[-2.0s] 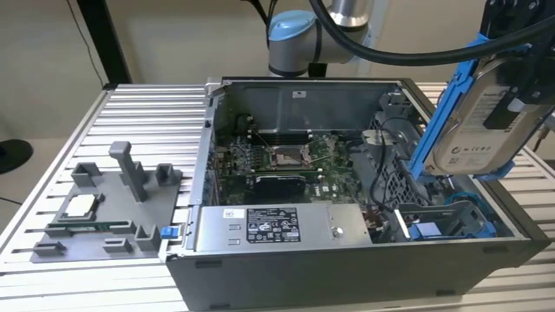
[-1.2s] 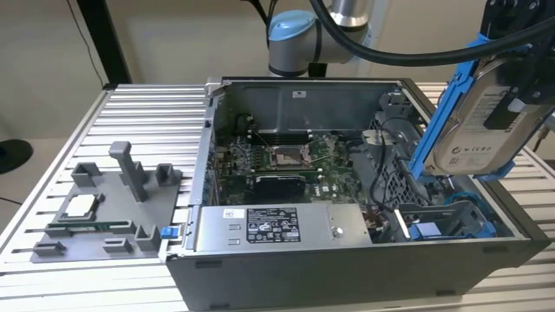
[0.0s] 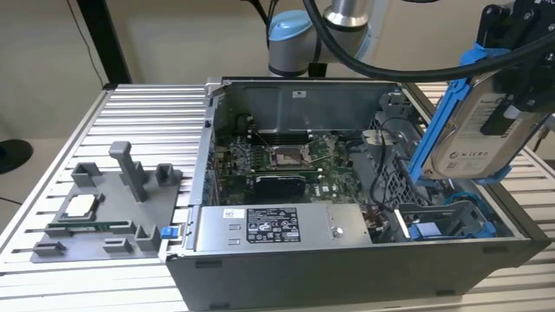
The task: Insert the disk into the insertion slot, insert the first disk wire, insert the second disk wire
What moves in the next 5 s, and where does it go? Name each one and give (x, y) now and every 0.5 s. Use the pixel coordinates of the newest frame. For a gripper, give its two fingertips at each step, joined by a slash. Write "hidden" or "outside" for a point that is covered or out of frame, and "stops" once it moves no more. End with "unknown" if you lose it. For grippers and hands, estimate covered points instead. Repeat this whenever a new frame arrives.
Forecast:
hard disk in blue caddy: (485, 124) (484, 127) (483, 130) (483, 130) (483, 131) (483, 132) (483, 133) (482, 135) (481, 137) (481, 141) (481, 145)
gripper: (482, 125)/(482, 125) (481, 129)/(481, 129) (481, 131)/(481, 131) (481, 131)/(481, 131) (481, 131)/(481, 131) (481, 132)/(481, 132) (481, 133)/(481, 133) (480, 134)/(480, 134) (478, 137)/(478, 137) (479, 142)/(479, 142) (483, 148)/(483, 148)

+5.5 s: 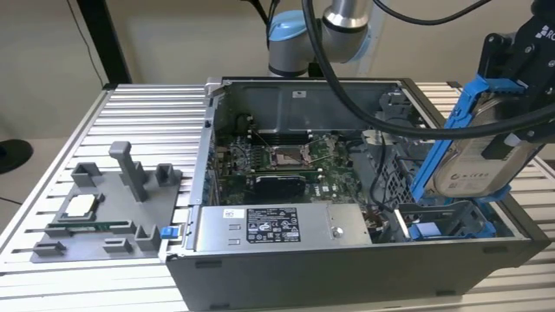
hard disk in blue caddy: (481, 148) (481, 149) (482, 150) (480, 155) (478, 159) (475, 161) (473, 162) (472, 163) (472, 163) (469, 165) (466, 168)
gripper: (483, 148)/(483, 148) (483, 148)/(483, 148) (484, 150)/(484, 150) (484, 155)/(484, 155) (481, 158)/(481, 158) (478, 161)/(478, 161) (477, 162)/(477, 162) (476, 162)/(476, 162) (476, 162)/(476, 162) (473, 164)/(473, 164) (470, 167)/(470, 167)

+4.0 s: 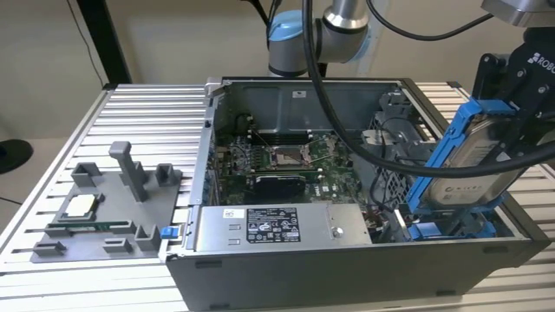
hard disk in blue caddy: (472, 163) (469, 165) (466, 168) (463, 170) (460, 173) (460, 175) (459, 178) (456, 182) (453, 186) (450, 191) (448, 194)
gripper: (476, 162)/(476, 162) (473, 164)/(473, 164) (470, 167)/(470, 167) (469, 169)/(469, 169) (466, 172)/(466, 172) (466, 174)/(466, 174) (466, 177)/(466, 177) (464, 181)/(464, 181) (460, 186)/(460, 186) (457, 190)/(457, 190) (454, 194)/(454, 194)

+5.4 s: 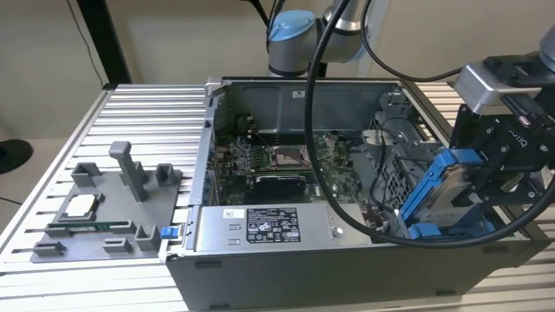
hard disk in blue caddy: (447, 195) (447, 195) (441, 203) (431, 216) (424, 229) stops
gripper: (453, 195)/(453, 195) (453, 195)/(453, 195) (443, 162)/(478, 220) (443, 162)/(478, 220) (443, 162)/(478, 220) (447, 156)/(483, 215) (447, 148)/(484, 206) (439, 140)/(473, 194) (432, 132)/(464, 183) (427, 130)/(459, 177) (426, 129)/(458, 177)

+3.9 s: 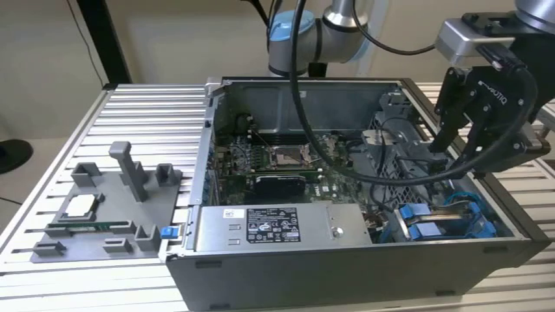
gripper: (433, 133)/(465, 184) (427, 130)/(459, 178) (426, 129)/(458, 177) (426, 130)/(458, 176) (426, 130)/(458, 176) (426, 129)/(459, 176) (426, 130)/(459, 176) (425, 132)/(458, 178) (425, 136)/(457, 182) (423, 139)/(455, 185) (423, 140)/(455, 187)

